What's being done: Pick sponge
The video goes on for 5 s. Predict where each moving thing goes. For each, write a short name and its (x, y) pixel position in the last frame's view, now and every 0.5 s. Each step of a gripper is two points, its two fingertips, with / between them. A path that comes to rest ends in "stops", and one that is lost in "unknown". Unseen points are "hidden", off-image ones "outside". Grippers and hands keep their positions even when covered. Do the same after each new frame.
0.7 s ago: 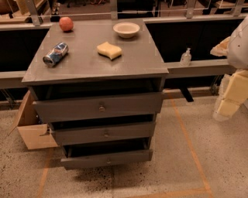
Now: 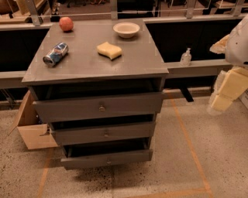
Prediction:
robot gripper: (212, 112)/(211, 49) (189, 94)/(205, 45) (167, 83)/(196, 46) (151, 71)/(179, 41) (136, 62)/(163, 35) (125, 58)/(152, 33) (123, 60)/(149, 36) (114, 63)/(139, 41) (110, 65)/(137, 41) (107, 64)/(135, 42) (104, 63)/(133, 44)

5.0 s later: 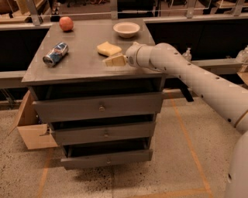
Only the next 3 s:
yellow sponge: (109, 51) (109, 51) (109, 51) (109, 50) (106, 49) (103, 47) (99, 39)
robot gripper: (104, 63)/(133, 44) (103, 61)/(130, 44) (102, 59)/(127, 45) (102, 57)/(122, 45) (103, 55)/(117, 46) (102, 52)/(113, 43) (100, 44)/(111, 34)

